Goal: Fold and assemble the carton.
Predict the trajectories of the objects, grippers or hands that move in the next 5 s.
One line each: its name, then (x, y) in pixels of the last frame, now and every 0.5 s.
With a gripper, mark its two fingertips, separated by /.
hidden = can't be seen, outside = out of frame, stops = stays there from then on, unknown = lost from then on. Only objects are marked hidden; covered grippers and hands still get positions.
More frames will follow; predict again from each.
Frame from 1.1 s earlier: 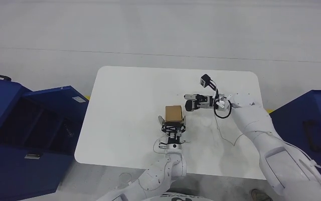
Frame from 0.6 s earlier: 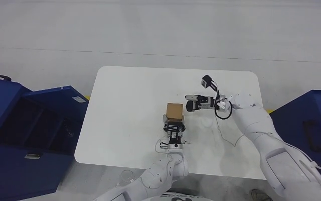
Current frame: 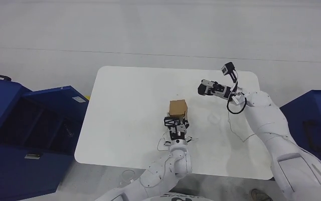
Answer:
small brown cardboard box: (179, 110) (184, 110) (175, 114) stops
robot's left gripper: (169, 117)/(186, 116) (175, 119)/(188, 113) (164, 122)/(179, 111) (155, 111)/(175, 106) (171, 102)/(171, 102) (176, 107)/(176, 107) (176, 109)/(176, 110) (177, 111)/(177, 111) stops
robot's right gripper: (202, 89)/(198, 96) (215, 91)/(205, 96) (209, 93)/(201, 99) stops

